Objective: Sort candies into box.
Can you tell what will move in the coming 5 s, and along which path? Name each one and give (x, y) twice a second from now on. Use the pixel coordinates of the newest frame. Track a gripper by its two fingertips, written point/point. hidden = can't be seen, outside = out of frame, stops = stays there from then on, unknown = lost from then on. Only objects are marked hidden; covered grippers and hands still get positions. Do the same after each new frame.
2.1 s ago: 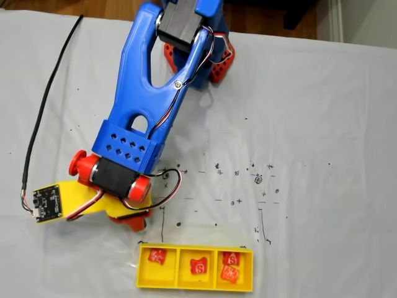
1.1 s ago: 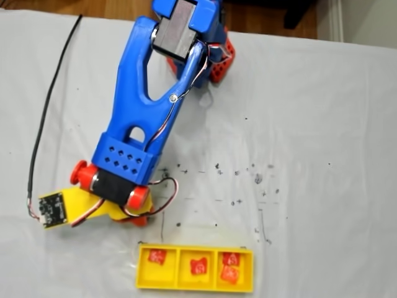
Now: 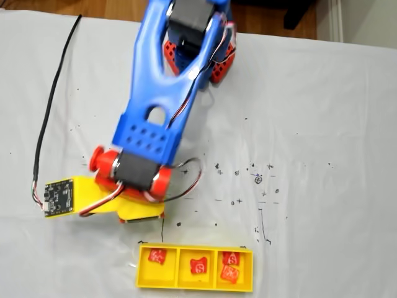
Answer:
gripper: (156, 224)/(146, 227) (185, 248)/(173, 248) (217, 268)/(204, 269) (216, 275)/(205, 275) (216, 283)/(205, 283) (220, 284)/(209, 285) (220, 281)/(183, 284) (213, 277)/(205, 277) (179, 252)/(179, 252) (139, 219)/(139, 219) (125, 191)/(125, 191)

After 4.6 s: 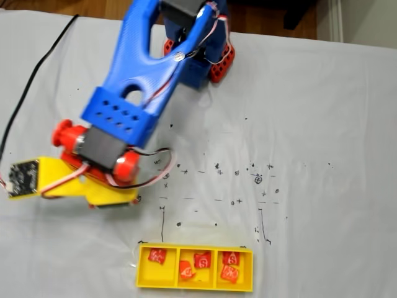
orange wrapped candy: hidden hidden hidden hidden hidden hidden hidden (132, 228) (154, 263) (154, 272) (153, 274)
gripper: (134, 213)/(134, 213) (125, 190)/(125, 190) (122, 189)/(84, 197) (116, 192)/(73, 201) (122, 191)/(85, 200) (124, 192)/(87, 201) (127, 201)/(116, 203) (148, 244)/(137, 244) (177, 277)/(164, 276) (176, 290)/(164, 289) (176, 293)/(164, 292)

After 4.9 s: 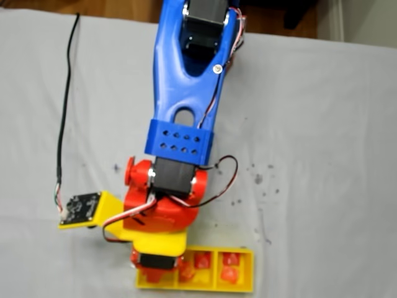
gripper: (175, 293)/(163, 293) (176, 288)/(165, 288) (177, 287)/(165, 287) (178, 282)/(125, 281) (176, 280)/(148, 279) (166, 282)/(166, 282) (200, 188)/(200, 188) (201, 141)/(200, 141) (199, 163)/(196, 163) (200, 162)/(200, 162) (196, 161)/(196, 161)

